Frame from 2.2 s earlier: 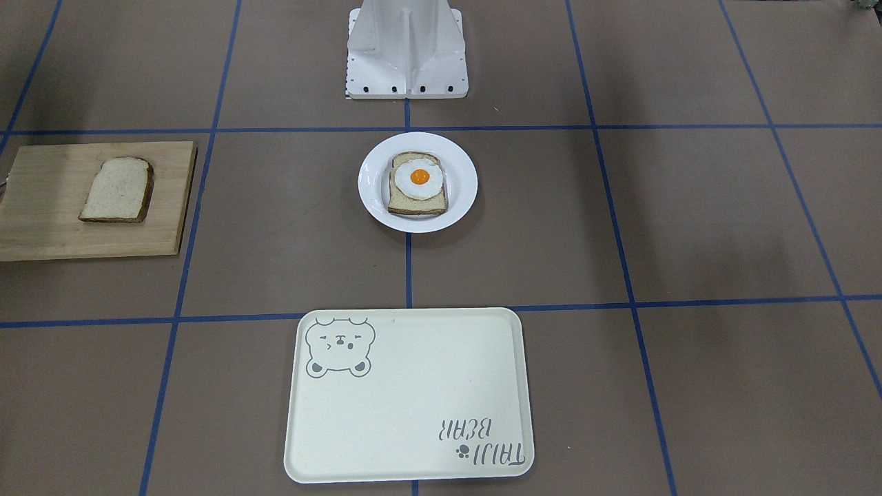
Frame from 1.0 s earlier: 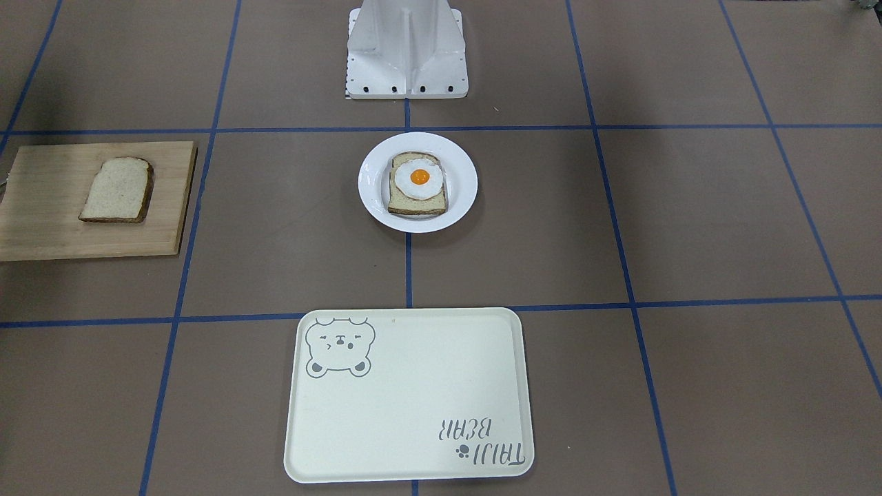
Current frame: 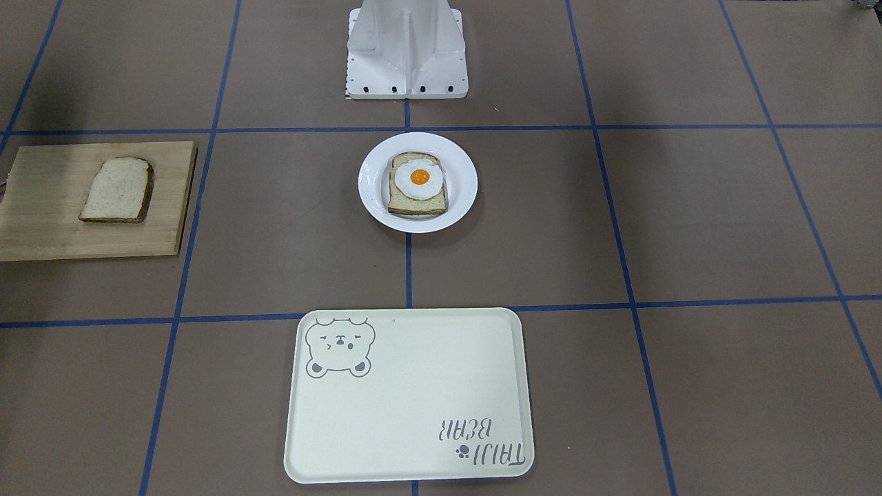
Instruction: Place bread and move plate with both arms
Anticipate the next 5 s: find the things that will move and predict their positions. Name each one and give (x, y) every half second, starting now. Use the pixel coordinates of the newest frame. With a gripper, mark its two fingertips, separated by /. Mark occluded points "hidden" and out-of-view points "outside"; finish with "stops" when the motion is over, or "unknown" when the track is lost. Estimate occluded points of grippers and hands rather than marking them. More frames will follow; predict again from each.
plain bread slice: (119, 189) (119, 189) (119, 189) (119, 189) (119, 189) (123, 189) (127, 183) (122, 171) (170, 166) (280, 171) (390, 176)
robot's right gripper: outside (69, 184)/(27, 189) (101, 198)/(70, 200) (106, 208)/(83, 210) (104, 210)/(84, 212) (95, 212)/(94, 212) (98, 202)/(97, 202) (80, 177)/(80, 178) (109, 189)/(109, 189) (245, 199)/(244, 199) (365, 187)/(365, 187)

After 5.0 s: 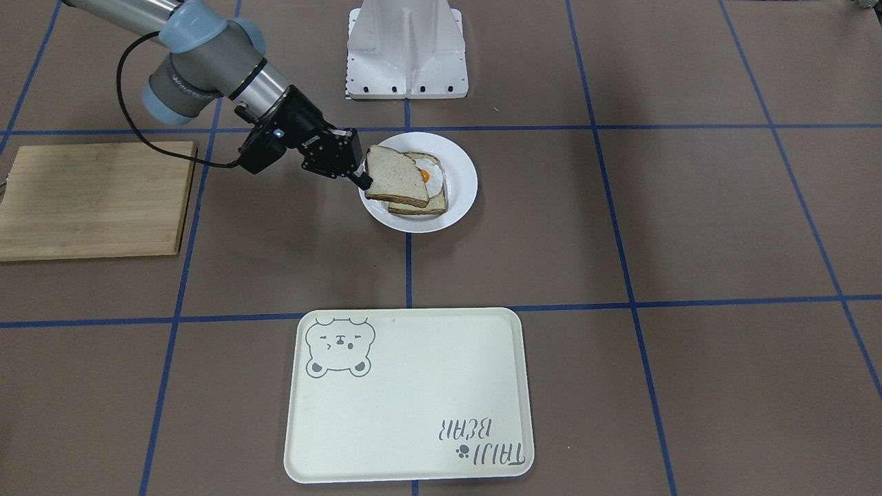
plain bread slice: (395, 176) (402, 176) (409, 175) stops
robot's left gripper: outside outside outside outside outside outside (844, 155)/(801, 130) (732, 160)/(698, 138) (613, 167)/(582, 147) (523, 166)/(494, 150) (484, 174)/(470, 166)
robot's right gripper: (368, 186)/(367, 186) (398, 172)/(398, 173) (393, 183)/(392, 183) (387, 192)/(385, 193) (380, 204)/(345, 211) (274, 252)/(222, 256) (70, 264)/(2, 276) outside outside stops

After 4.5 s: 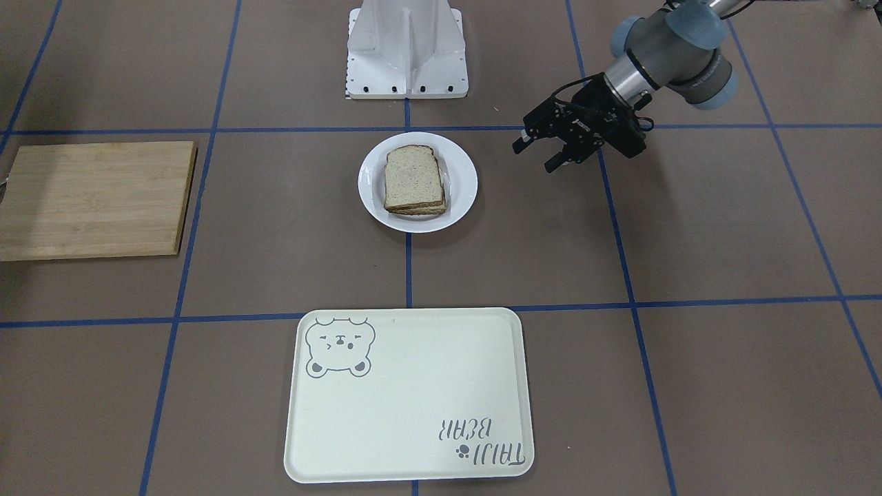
plain bread slice: (413, 178) (413, 178) (413, 178) (413, 178) (412, 178) (409, 178) (404, 177) (396, 171) (381, 169) (373, 208) (380, 275)
white round plate: (418, 182) (418, 182) (418, 182) (417, 182) (416, 182) (413, 182) (409, 181) (404, 176) (391, 174) (385, 212) (393, 274)
bread slice with fried egg: (418, 185) (418, 185) (418, 185) (417, 185) (415, 185) (412, 185) (409, 184) (403, 179) (390, 177) (384, 215) (391, 279)
robot's left gripper: (527, 166)/(498, 149) (486, 173)/(470, 164) (483, 182)/(469, 174) (474, 178)/(463, 172) (467, 173)/(458, 168) (462, 171)/(455, 167) (456, 167)/(450, 164) (451, 161)/(449, 160) (438, 146)/(437, 145) (427, 167)/(426, 166) (435, 249)/(434, 250)

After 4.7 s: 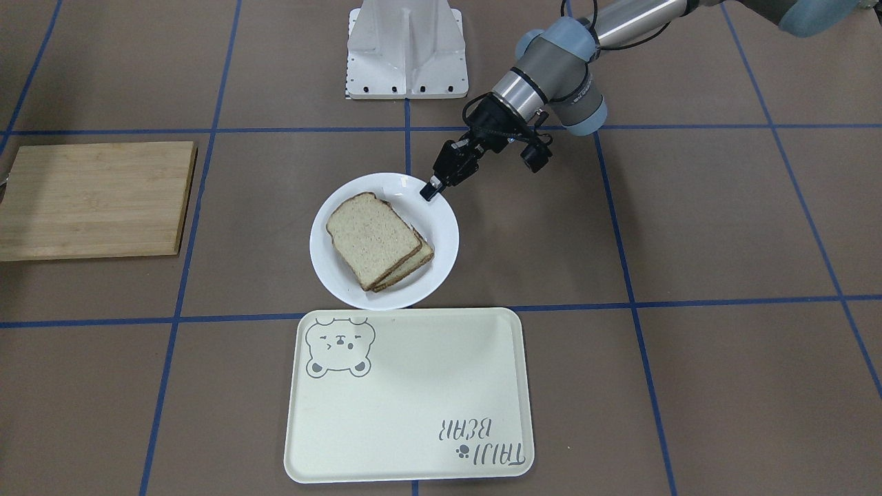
plain bread slice: (372, 240) (387, 308) (403, 377) (411, 410) stops
white round plate: (384, 241) (400, 306) (416, 371) (425, 403) stops
bread slice with fried egg: (383, 245) (398, 311) (414, 376) (422, 408) stops
robot's left gripper: (426, 197)/(425, 197) (451, 294)/(450, 295) (449, 332)/(448, 333) (444, 330)/(439, 335) (452, 294)/(429, 303) (464, 262)/(426, 261) (536, 216)/(488, 204) (726, 228)/(663, 217) outside/(843, 209) outside outside

